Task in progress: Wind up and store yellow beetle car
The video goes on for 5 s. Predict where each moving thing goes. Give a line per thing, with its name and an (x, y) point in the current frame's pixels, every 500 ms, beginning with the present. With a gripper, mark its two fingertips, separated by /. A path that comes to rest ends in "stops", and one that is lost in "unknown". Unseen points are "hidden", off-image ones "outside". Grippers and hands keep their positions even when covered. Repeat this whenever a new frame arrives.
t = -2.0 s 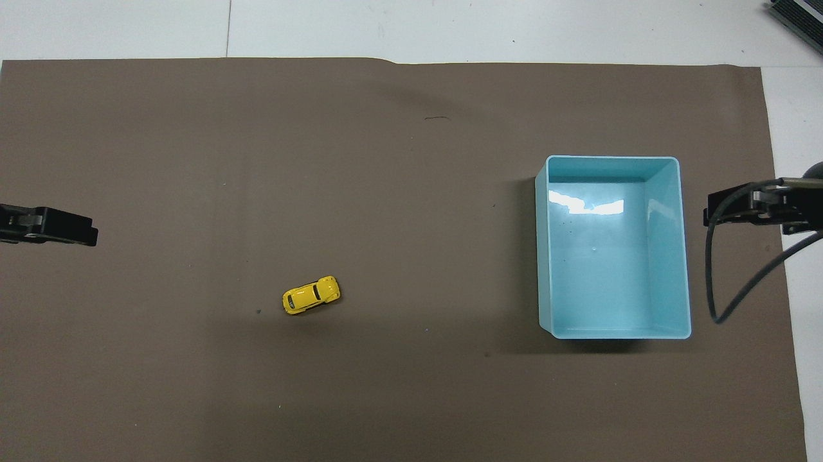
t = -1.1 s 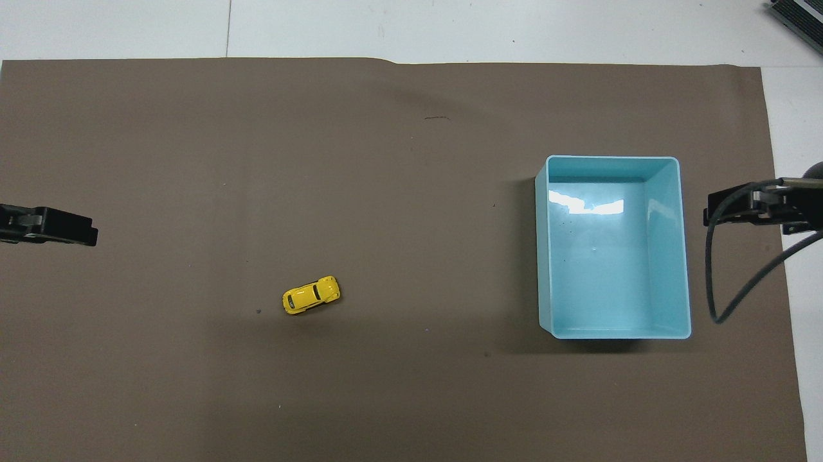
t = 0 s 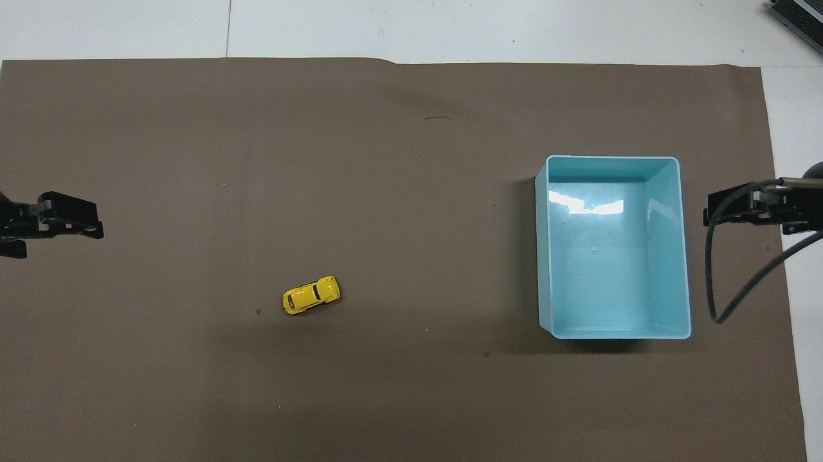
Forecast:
yellow beetle toy car: (311, 295) (311, 295) (311, 295) (311, 295) (311, 295) (311, 295) (311, 295) (306, 295) (297, 295) (279, 295) (266, 296)
robot's left gripper: (95, 230)/(22, 249) (100, 223)/(44, 273) (111, 212)/(91, 275) (139, 210)/(146, 268) (205, 228)/(225, 276) (285, 256)/(308, 297) (300, 270)/(322, 310) (310, 281)/(319, 300) (300, 283)/(309, 302) (273, 284)/(281, 303) (261, 284)/(268, 304)

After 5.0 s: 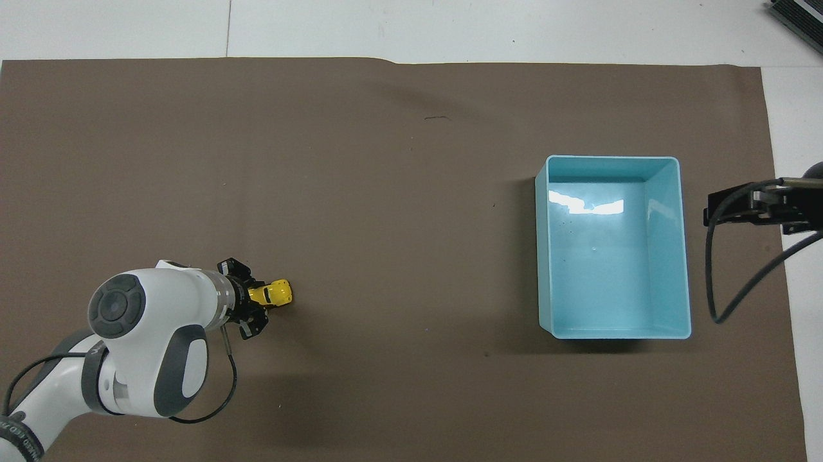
yellow beetle toy car: (265, 296) (261, 296) (261, 296) (316, 283) (441, 252) (506, 235) stops
robot's left gripper: (260, 284)/(268, 304) (256, 285)/(263, 304) (247, 275)/(259, 306) (241, 246)/(256, 290) (238, 233)/(252, 279) (237, 210)/(247, 259) (219, 182)/(214, 236) (207, 162)/(182, 212) (187, 168)/(140, 203) (160, 190)/(100, 204) (126, 210)/(61, 212)
robot's right gripper: (784, 225)/(709, 218) (784, 225)/(709, 218) (784, 225)/(709, 218) (784, 225)/(709, 218) (784, 225)/(709, 218) (784, 225)/(709, 218) (784, 225)/(709, 218) (784, 225)/(710, 218) (781, 225)/(707, 218) (756, 216)/(686, 210) (695, 197)/(634, 180)

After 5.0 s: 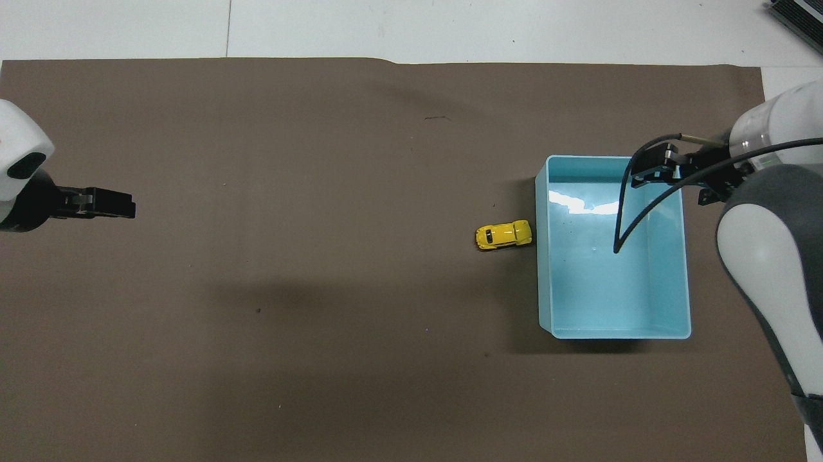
yellow beetle toy car: (504, 235) (504, 235) (504, 235) (504, 235) (504, 235) (504, 235) (504, 235) (503, 235) (493, 232) (496, 216) (524, 213)
robot's left gripper: (127, 210)/(63, 211) (89, 226)/(16, 226) (80, 229)/(3, 228) (79, 229)/(2, 227) (78, 220)/outside stops
robot's right gripper: (697, 197)/(635, 181) (663, 213)/(609, 182) (593, 238)/(560, 192) (564, 233)/(555, 180) (536, 233)/(536, 182) (516, 239)/(514, 192) (506, 252)/(502, 208) (505, 248)/(502, 221) (493, 246)/(490, 224) (495, 225)/(491, 202) (531, 220)/(516, 200)

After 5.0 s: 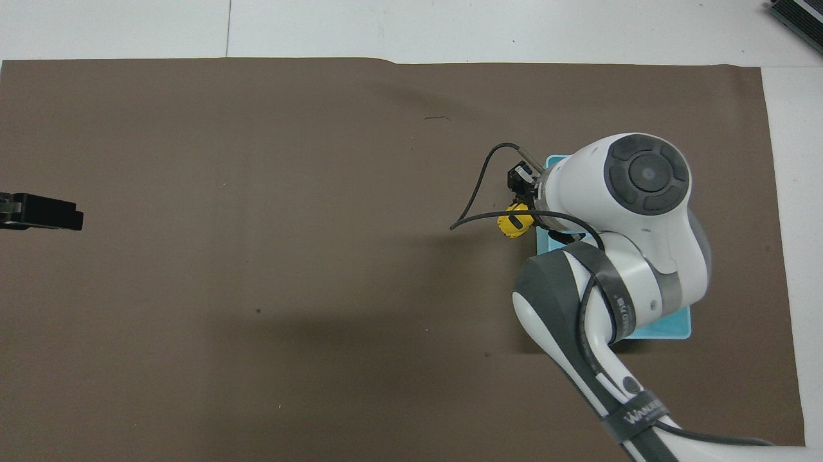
yellow beetle toy car: (526, 213) (603, 224) (642, 236) (616, 254) (597, 268) (590, 267) stops
robot's right gripper: (537, 220)/(520, 200) (609, 225)/(584, 218) (653, 234)/(627, 234) (627, 253)/(603, 254) (607, 268)/(586, 269) (611, 268)/(575, 269) (635, 250)/(588, 251) (692, 225)/(638, 224) (698, 219)/(635, 217) (777, 233)/(705, 227) (809, 235)/(731, 229)

